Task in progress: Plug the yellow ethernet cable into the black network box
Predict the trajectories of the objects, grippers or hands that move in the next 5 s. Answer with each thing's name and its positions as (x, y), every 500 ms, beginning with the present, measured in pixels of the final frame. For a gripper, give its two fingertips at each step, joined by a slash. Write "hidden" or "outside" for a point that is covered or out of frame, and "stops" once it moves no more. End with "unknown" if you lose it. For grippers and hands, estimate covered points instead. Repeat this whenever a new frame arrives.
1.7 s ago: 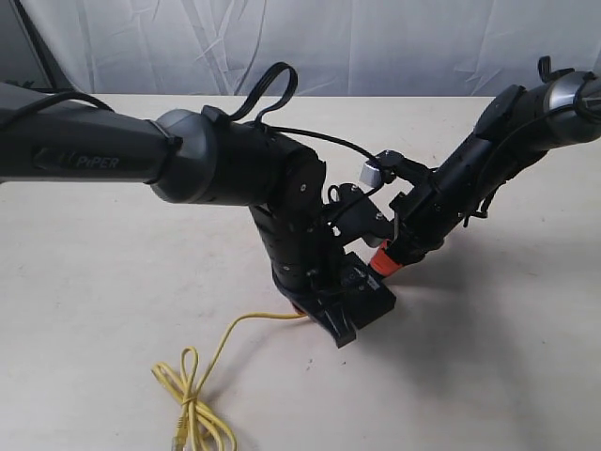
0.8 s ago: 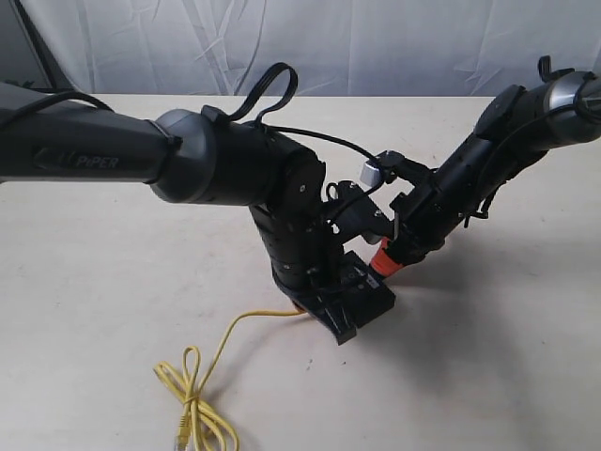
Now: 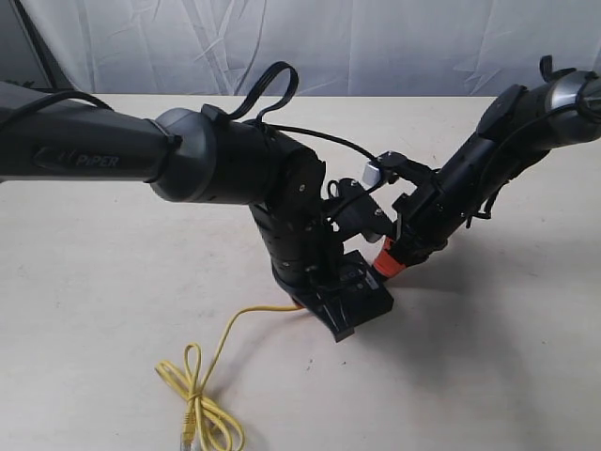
yellow ethernet cable: (214, 381) (213, 381) (212, 381) (210, 381) (213, 379) (217, 376) (222, 372) (228, 366) (232, 361) stops
black network box: (357, 288) (357, 285) (356, 283) (356, 281) (357, 281) (358, 280) (356, 277) (351, 272) stops
robot's left gripper: (317, 300)/(323, 309) (314, 294)/(319, 303) (314, 296)/(320, 305) (302, 297)/(307, 307) (307, 289)/(313, 298) (312, 290)/(318, 299) (311, 277)/(318, 285) (310, 279)/(316, 288) (311, 273)/(317, 281) (293, 259)/(329, 303) (215, 184)/(225, 194)
robot's right gripper: (371, 282)/(371, 282) (374, 286)/(374, 286) (366, 270)/(366, 270) (365, 270)/(365, 270) (365, 270)/(365, 270) (363, 270)/(363, 270) (360, 268)/(360, 268) (360, 267)/(360, 267) (397, 221)/(397, 221) (432, 214)/(432, 214) (518, 158)/(518, 158)

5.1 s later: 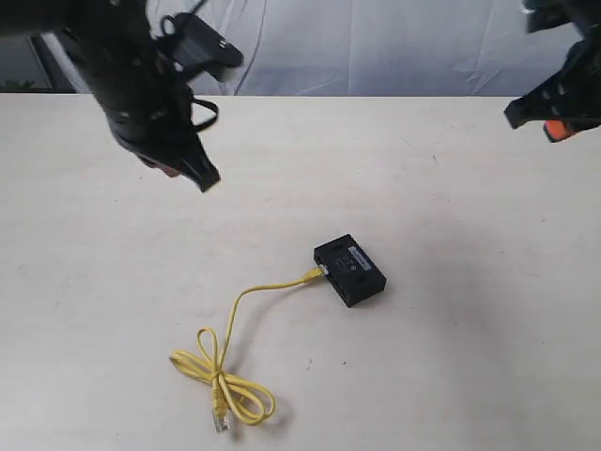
robot's left gripper: (179, 173)/(180, 174) (68, 140)/(68, 140) (16, 126)/(17, 126) outside outside outside outside outside stops
robot's right gripper: (549, 137)/(549, 137) outside outside outside outside outside outside outside outside outside outside

